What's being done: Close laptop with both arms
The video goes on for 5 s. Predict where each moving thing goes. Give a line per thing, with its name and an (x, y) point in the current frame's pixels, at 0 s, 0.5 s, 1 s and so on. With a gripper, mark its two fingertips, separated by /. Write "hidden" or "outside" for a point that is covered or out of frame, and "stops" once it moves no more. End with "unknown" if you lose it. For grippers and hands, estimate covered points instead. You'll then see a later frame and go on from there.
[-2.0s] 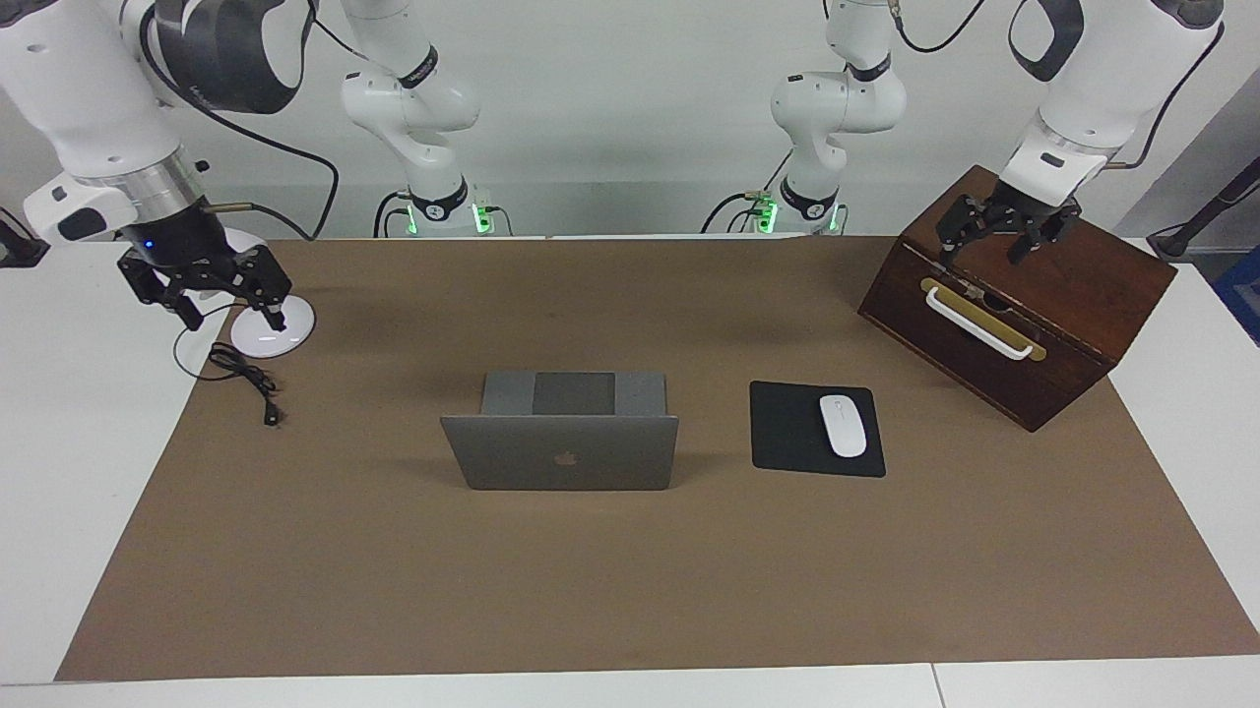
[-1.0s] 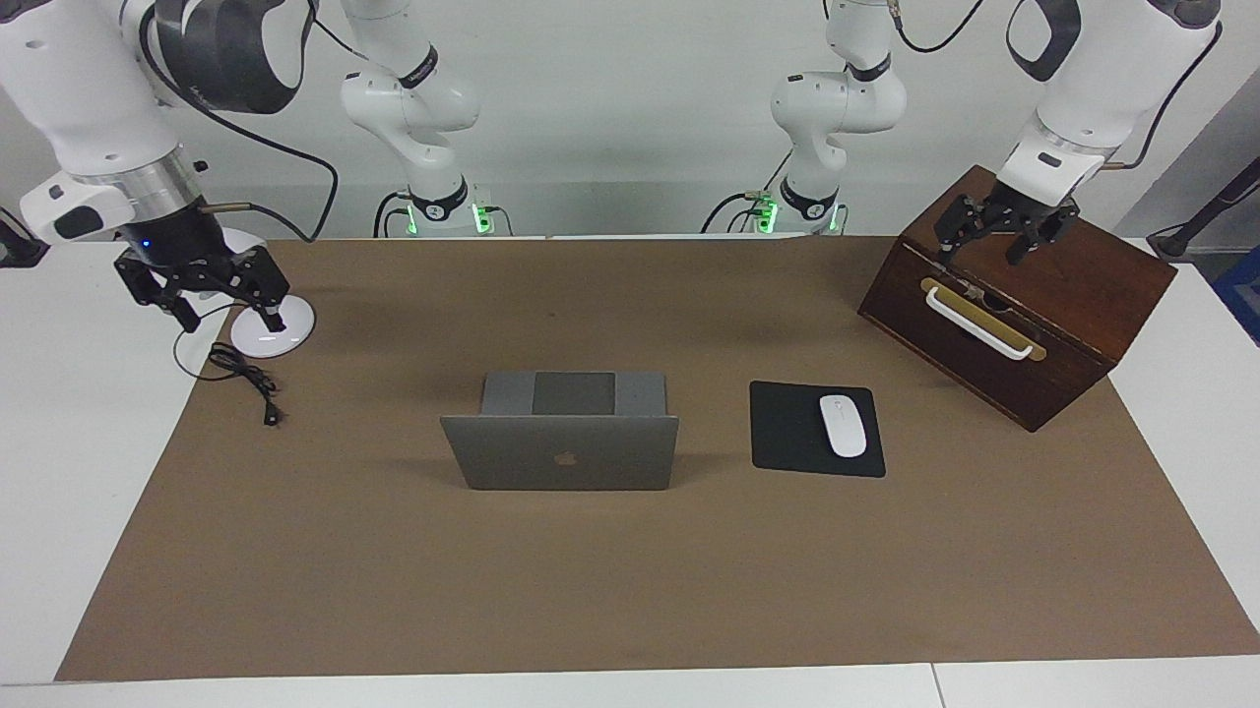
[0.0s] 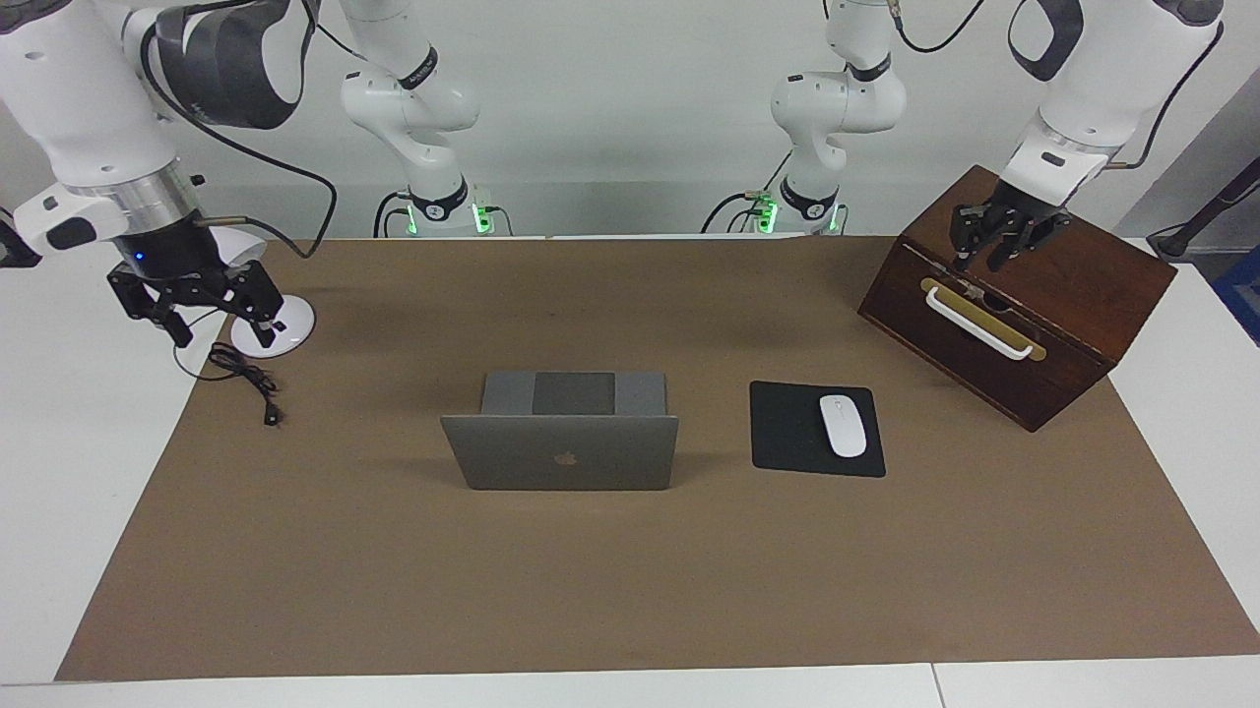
robot's left gripper: (962, 265)/(994, 264) (980, 267)/(981, 267) (975, 273)/(976, 273) (923, 301)/(924, 301) (841, 322)/(842, 322) (780, 336)/(781, 336) (735, 364)/(735, 364) (695, 375)/(695, 375) (666, 377)/(667, 377) (651, 384)/(651, 384) (649, 392)/(650, 392)
robot's right gripper: (189, 344)/(267, 344) (202, 414)/(273, 414) (244, 464)/(315, 462) (382, 454)/(451, 452) (453, 434)/(521, 436) (513, 416)/(579, 415) (524, 419)/(583, 419) (547, 426)/(553, 426) (539, 431)/(540, 431) stops

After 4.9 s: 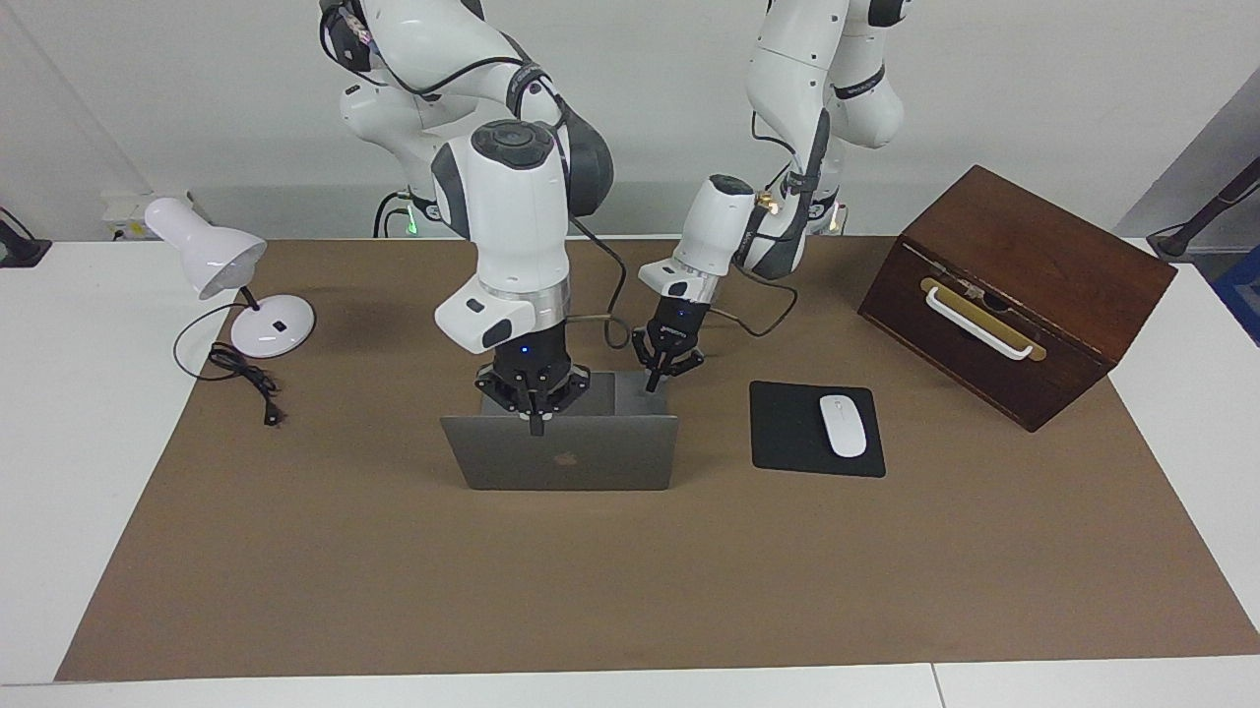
robot's right gripper: (537, 432)/(537, 432) (529, 435)/(529, 435) (533, 449)/(533, 449) (543, 439)/(544, 439) (521, 417)/(521, 417) (529, 401)/(530, 401) (535, 395)/(536, 395) (541, 407)/(542, 407) (545, 411)/(546, 411) stops

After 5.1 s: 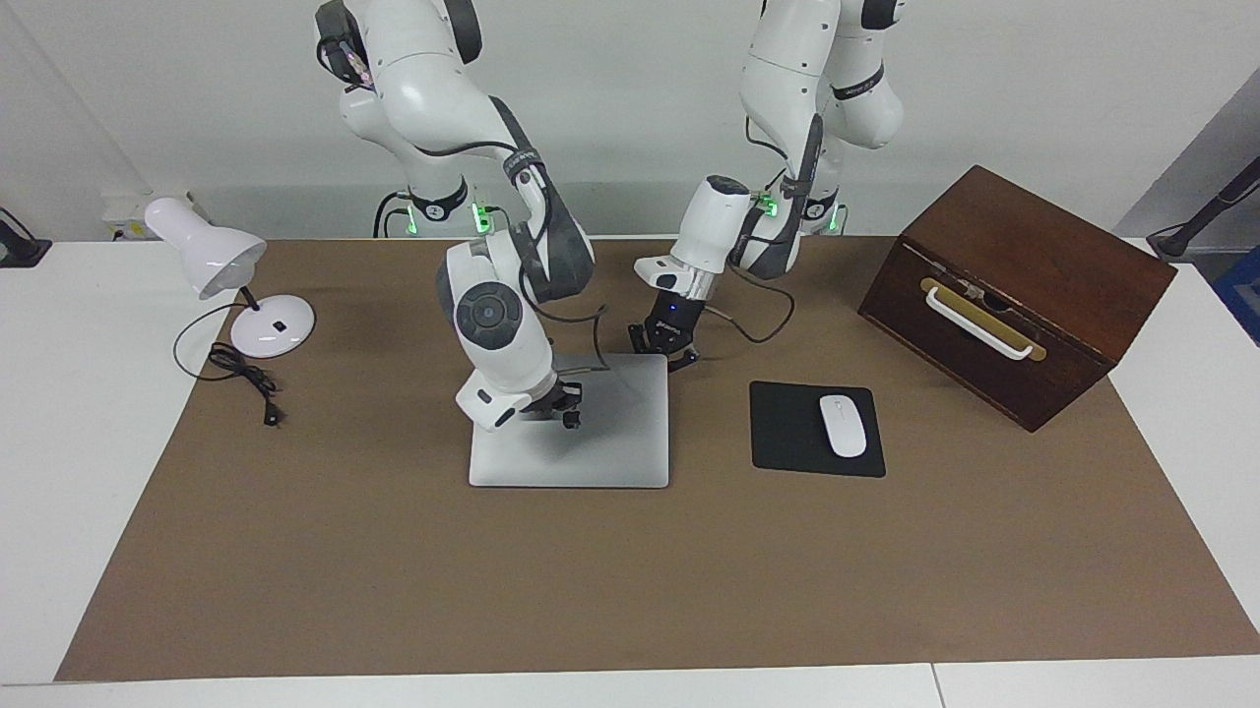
robot's left gripper: (645, 387)/(646, 387) (646, 387)/(646, 387) (652, 389)/(652, 390) (680, 383)/(681, 383) (704, 361)/(705, 361) (718, 342)/(719, 342) (738, 337)/(738, 337) (758, 334)/(759, 334) (796, 325)/(796, 325) (890, 280)/(890, 280) (979, 244)/(980, 244)
robot's right gripper: (548, 413)/(549, 413) (525, 404)/(526, 404) (380, 400)/(380, 400) (226, 305)/(240, 305) (199, 255)/(272, 257) (237, 276)/(309, 277) stops

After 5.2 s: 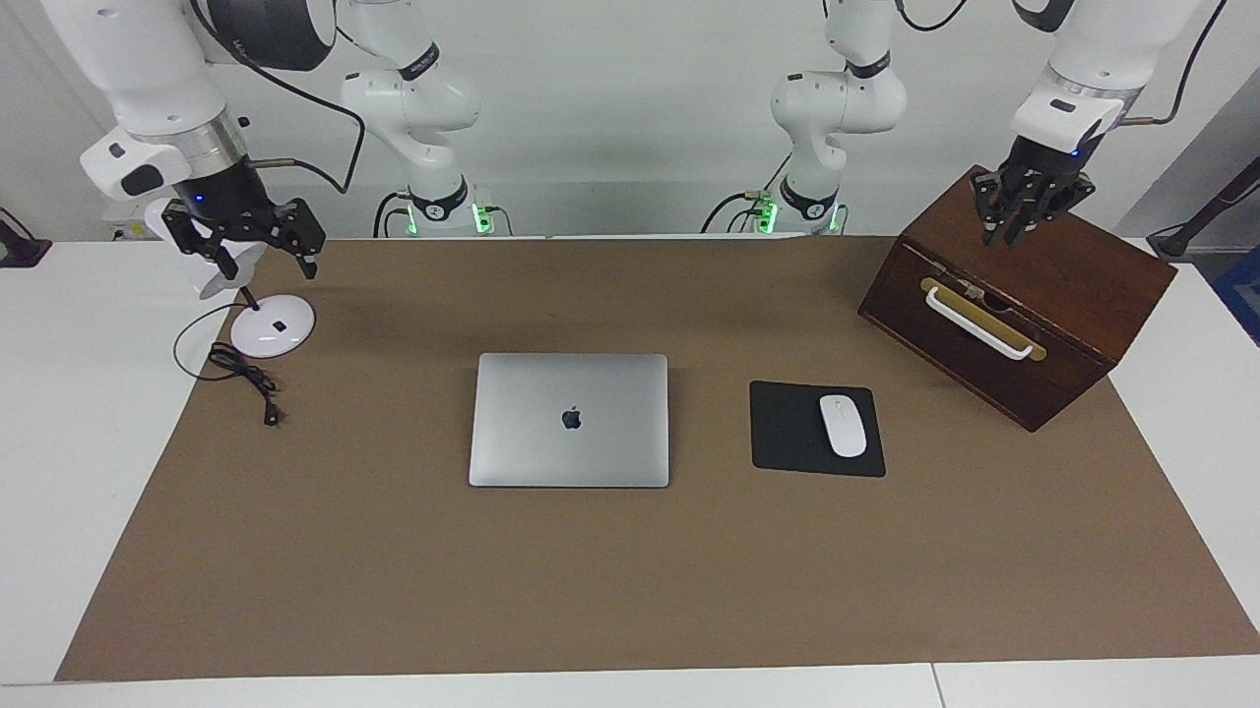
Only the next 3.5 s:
robot's left gripper: (992, 240)/(1009, 239) (988, 234)/(1056, 232) (1004, 237)/(1073, 233) (1007, 257)/(1075, 253) (998, 261)/(1065, 257) (992, 263)/(1056, 258) stops
robot's right gripper: (236, 275)/(310, 275) (236, 275)/(310, 275) (239, 279)/(313, 278) (236, 280)/(308, 280) (213, 278)/(283, 281) (226, 278)/(296, 280) stops

